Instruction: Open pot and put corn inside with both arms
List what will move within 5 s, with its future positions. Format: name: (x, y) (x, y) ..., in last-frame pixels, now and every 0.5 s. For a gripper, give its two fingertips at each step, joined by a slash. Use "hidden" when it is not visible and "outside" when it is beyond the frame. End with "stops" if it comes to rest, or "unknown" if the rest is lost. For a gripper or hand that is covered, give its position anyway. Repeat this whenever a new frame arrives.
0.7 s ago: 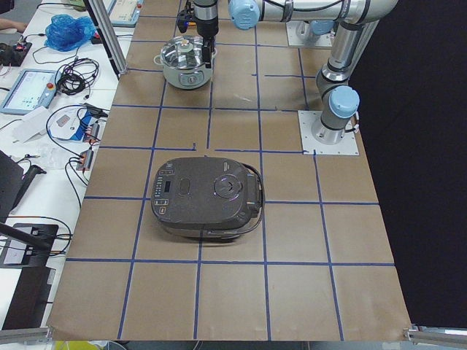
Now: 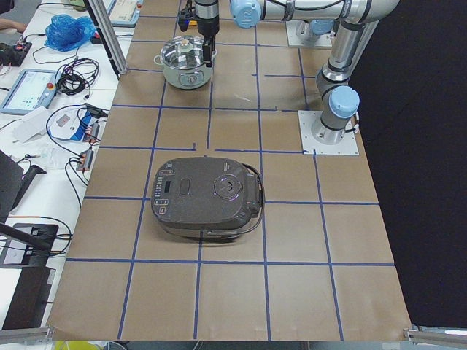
glass pot lid: (186, 52) (186, 52) (186, 52) (186, 52) (186, 52) (186, 52) (186, 52) (186, 53) (187, 52) (188, 50) (178, 65)
left gripper: (208, 66)/(208, 59) (203, 60)/(203, 53) (196, 53)/(196, 46) (187, 44)/(188, 38) (183, 43)/(184, 37) (181, 47)/(182, 41) (180, 50)/(181, 45) (181, 50)/(182, 46) (183, 49)/(183, 45) (185, 45)/(185, 41) (175, 59)/(176, 55)

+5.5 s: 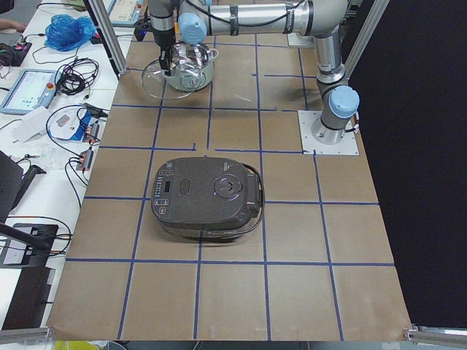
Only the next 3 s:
glass pot lid: (169, 79) (169, 111) (170, 118) (171, 122) (172, 126) stops
left gripper: (166, 74)/(166, 70) (164, 109)/(164, 105) (165, 113)/(166, 108) (167, 112)/(167, 106) (169, 112)/(169, 105) (184, 100)/(184, 92) (203, 85)/(203, 77)
right gripper: outside (180, 57)/(180, 52) (185, 47)/(185, 42) (191, 36)/(191, 31) (197, 25)/(197, 19) outside outside

